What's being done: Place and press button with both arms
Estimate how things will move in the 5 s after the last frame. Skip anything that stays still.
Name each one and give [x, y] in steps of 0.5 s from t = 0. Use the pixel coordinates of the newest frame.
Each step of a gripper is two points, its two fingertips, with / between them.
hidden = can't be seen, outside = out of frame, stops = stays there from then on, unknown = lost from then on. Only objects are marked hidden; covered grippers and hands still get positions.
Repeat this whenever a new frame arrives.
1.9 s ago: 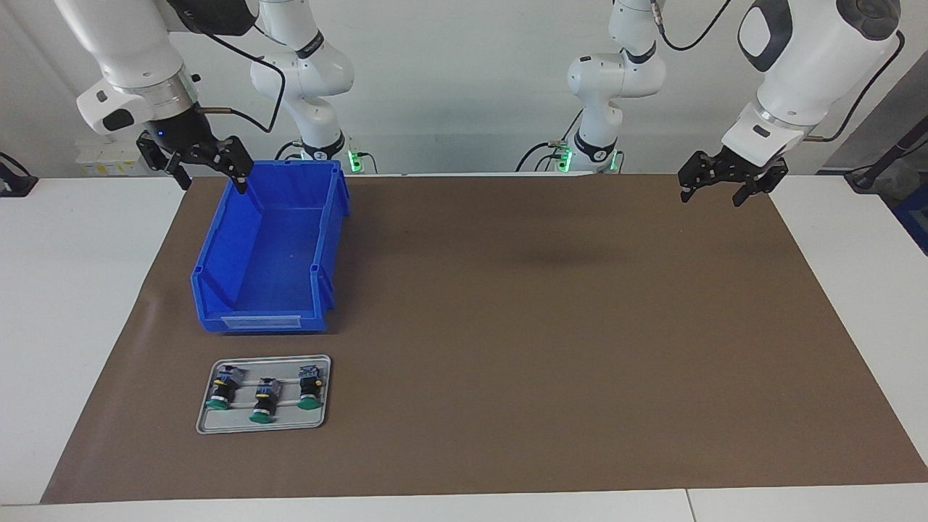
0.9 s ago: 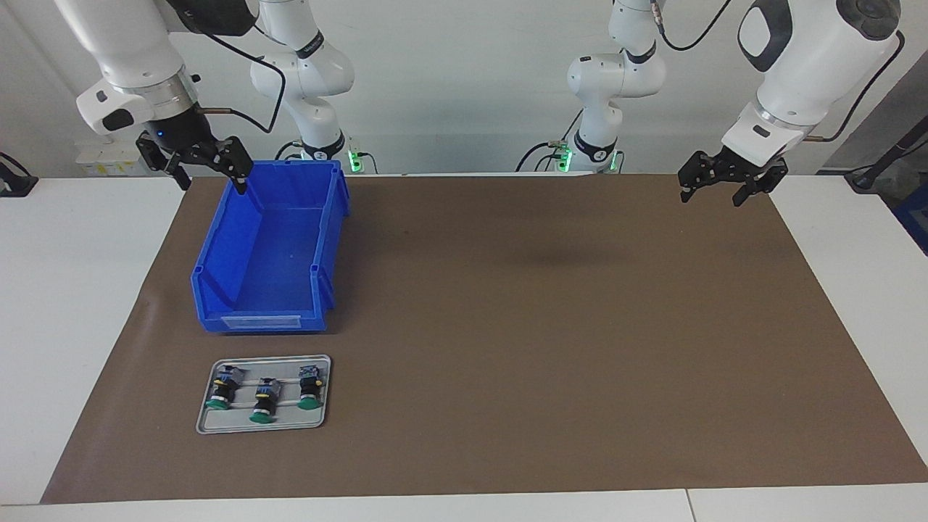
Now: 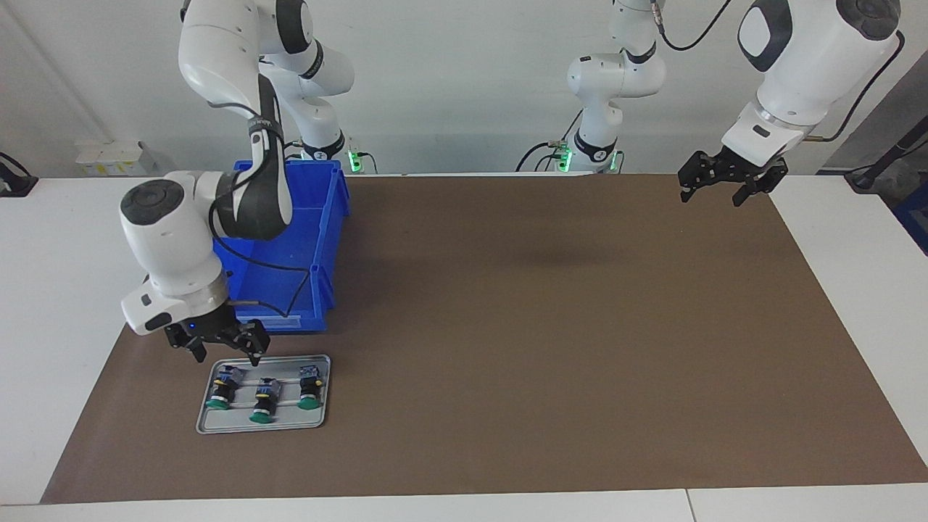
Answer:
green-capped push button: [265, 400] [265, 400] [265, 400] [256, 398] [287, 363] [392, 322] [461, 305] [496, 301] [506, 300] stops
robot's left gripper: [688, 197]/[737, 200] [688, 197]/[737, 200] [688, 197]/[737, 200] [688, 197]/[737, 200] [688, 197]/[737, 200] [688, 197]/[737, 200] [686, 197]/[735, 200] [683, 197]/[732, 201] [667, 196]/[717, 202] [621, 207]/[670, 218] [587, 219]/[628, 244]
robot's right gripper: [206, 363]/[256, 366] [230, 400]/[275, 403] [245, 399]/[281, 401] [248, 398]/[263, 400] [278, 356]/[287, 367] [393, 313]/[397, 325] [468, 288]/[472, 300] [498, 299]/[501, 309] [508, 291]/[511, 301] [502, 284]/[512, 309] [447, 274]/[468, 302]

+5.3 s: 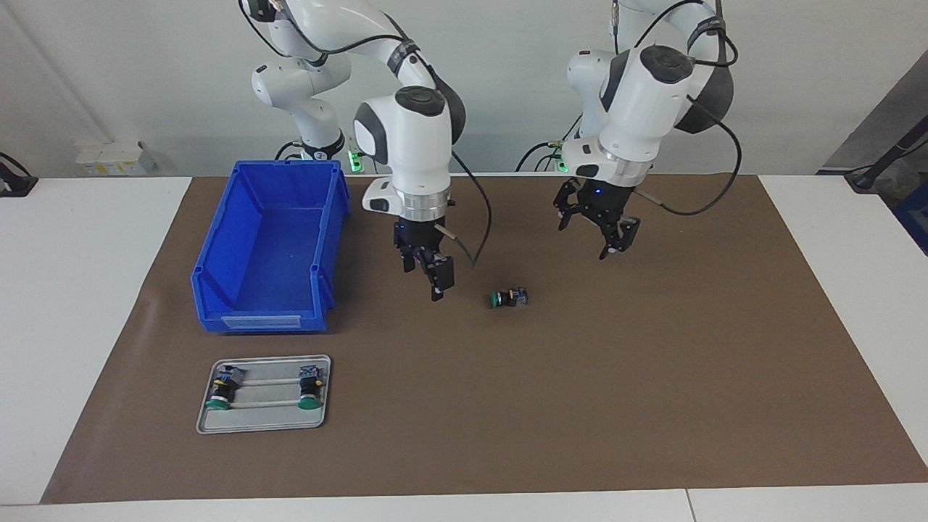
green-capped push button: [509, 299] [509, 299] [509, 299] [509, 299] [509, 299] [509, 299] [509, 299] [509, 300] [509, 302] [515, 304] [529, 307]
robot's left gripper: [544, 237]/[578, 265] [511, 239]/[534, 270] [489, 260]/[507, 292] [481, 277]/[497, 308] [482, 282]/[497, 312] [484, 283]/[499, 314] [485, 285]/[499, 314] [487, 294]/[494, 310] [489, 299]/[493, 312] [496, 307]/[503, 319] [513, 311]/[524, 324]
robot's right gripper: [380, 272]/[410, 296] [239, 250]/[282, 265] [196, 197]/[243, 208] [168, 189]/[216, 200] [174, 184]/[222, 193] stops

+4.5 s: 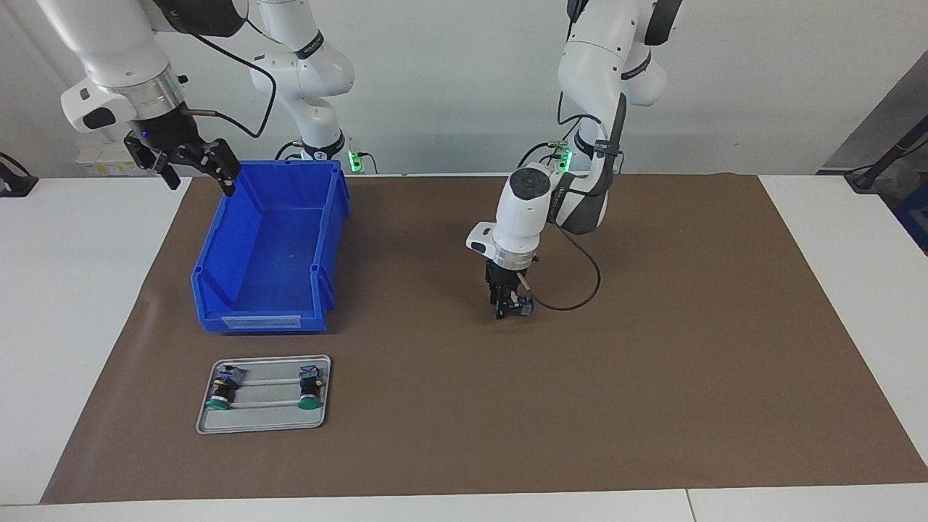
green-capped push button: [515, 304] [529, 307] [540, 308] [549, 300] [562, 288] [573, 272] [576, 262] [570, 263] [552, 267] [537, 271] [531, 276]
robot's left gripper: [496, 307]/[503, 319] [513, 311]/[524, 324] [526, 301]/[536, 316] [536, 295]/[545, 310] [545, 286]/[554, 301] [572, 264]/[580, 279] [573, 251]/[579, 266] [560, 251]/[567, 268] [530, 254]/[536, 270] [525, 261]/[532, 276] [521, 269]/[528, 284]

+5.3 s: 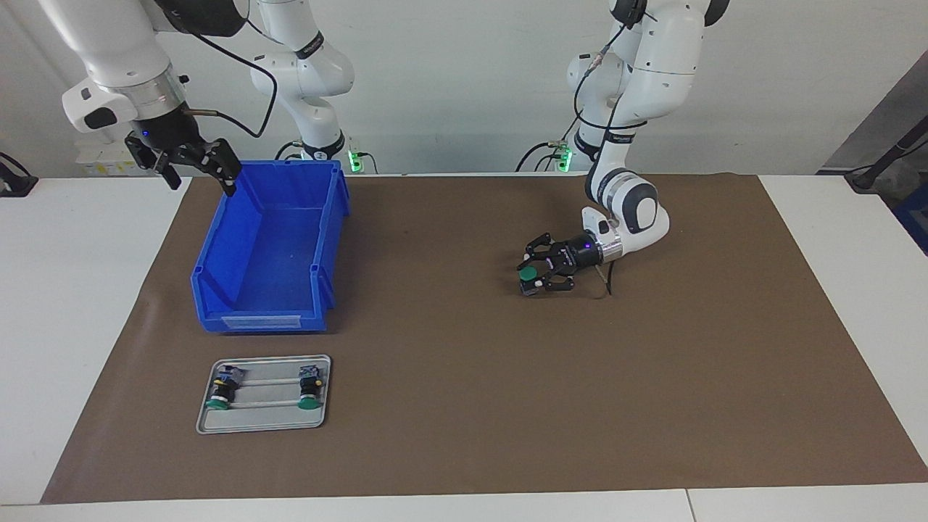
robot's left gripper: [518, 271]/[525, 285] [517, 268]/[527, 288] [521, 262]/[538, 296] [531, 264]/[548, 302] [541, 262]/[556, 304] [562, 251]/[582, 291] [554, 241]/[590, 263] [543, 248]/[581, 252] [548, 258]/[550, 258] [538, 273]/[539, 273] [532, 271]/[532, 271]

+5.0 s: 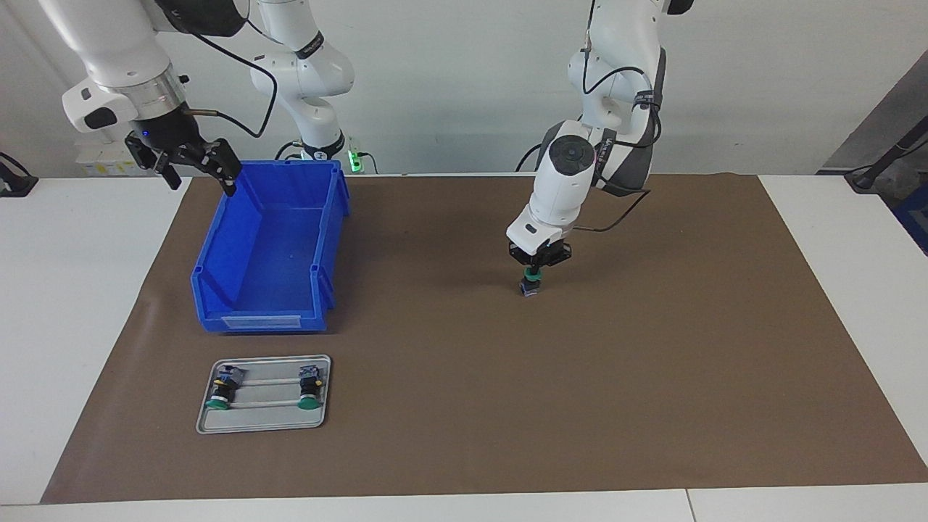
robot's left gripper: [532, 271]/[532, 271] [530, 273]/[530, 273] [533, 269]/[533, 269] [587, 254]/[588, 254] [668, 233]/[695, 232] [695, 206]/[743, 205] [687, 204]/[736, 203] [686, 214]/[735, 213] [697, 212]/[745, 210] stops
robot's right gripper: [179, 185]/[230, 192] [179, 185]/[230, 192] [179, 185]/[230, 192] [182, 185]/[233, 192] [296, 211]/[345, 212] [434, 254]/[479, 251] [506, 269]/[547, 262] [519, 289]/[556, 279] [515, 291]/[551, 280] [524, 291]/[543, 285] [524, 291]/[540, 286]

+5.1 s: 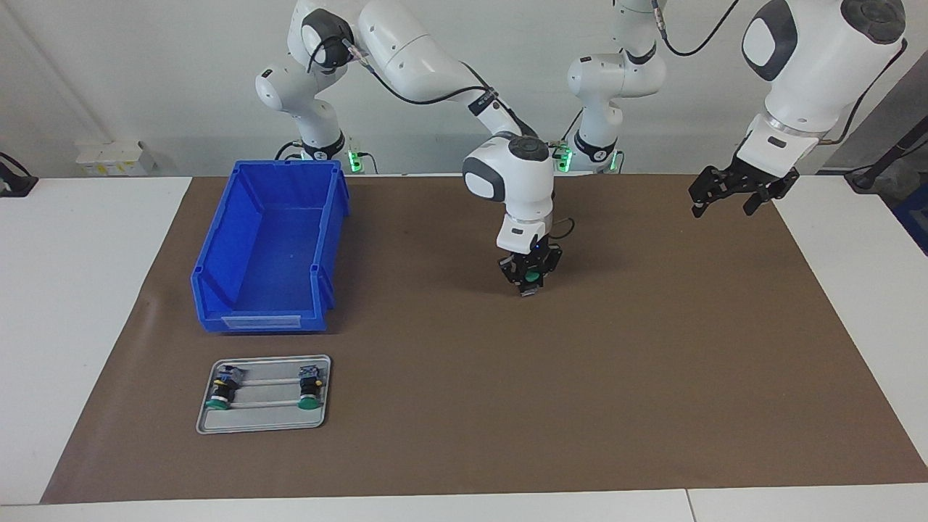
green-capped push button: [529, 281] [469, 280] [352, 274] [278, 276] [270, 272] [275, 273] [280, 277] stops
robot's right gripper: [522, 291]/[539, 286] [441, 286]/[462, 284] [289, 283]/[312, 280] [258, 282]/[279, 279] [265, 279]/[284, 277] [270, 280]/[288, 278] [253, 279]/[293, 275] [224, 245]/[271, 242] [179, 193]/[231, 193] [171, 198]/[222, 201] [169, 196]/[223, 198]

